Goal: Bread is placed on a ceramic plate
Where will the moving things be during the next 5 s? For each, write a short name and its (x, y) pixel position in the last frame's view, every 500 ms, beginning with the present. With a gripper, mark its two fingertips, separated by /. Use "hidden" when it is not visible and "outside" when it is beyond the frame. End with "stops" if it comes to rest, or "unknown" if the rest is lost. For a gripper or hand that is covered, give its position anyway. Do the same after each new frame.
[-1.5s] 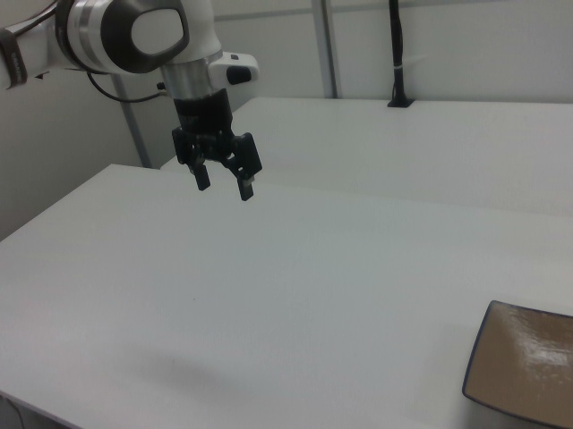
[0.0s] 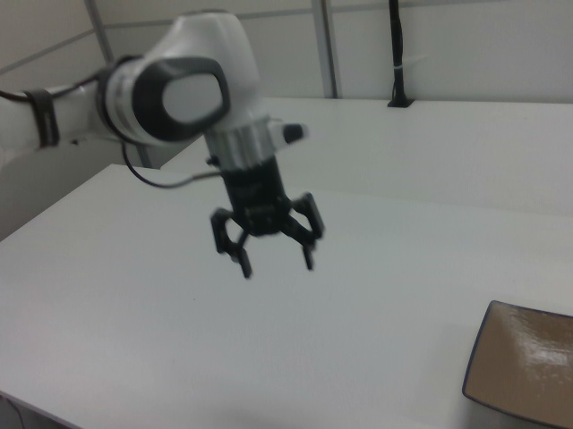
gripper: (308, 267)/(251, 274) (391, 322)/(327, 342) (445, 371)/(380, 398) (485, 416)/outside outside outside outside outside outside outside outside

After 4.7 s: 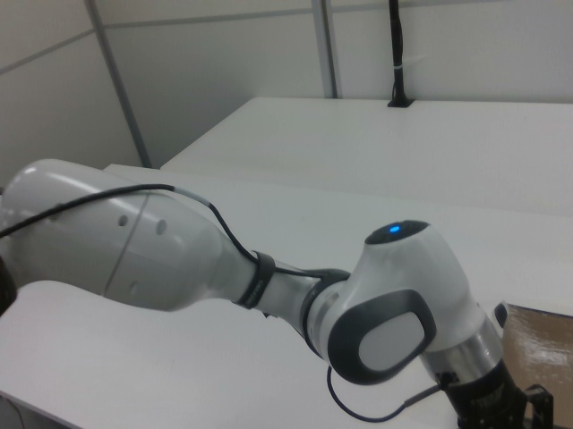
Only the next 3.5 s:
orange-topped bread: hidden hidden hidden (523, 369) (531, 374) (535, 376) stops
gripper: outside (528, 406)/(505, 416) (533, 351)/(510, 360) (545, 354)/(494, 368) (543, 327)/(480, 342) (460, 275)/(397, 273) (332, 212)/(281, 199) (260, 181)/(220, 169)

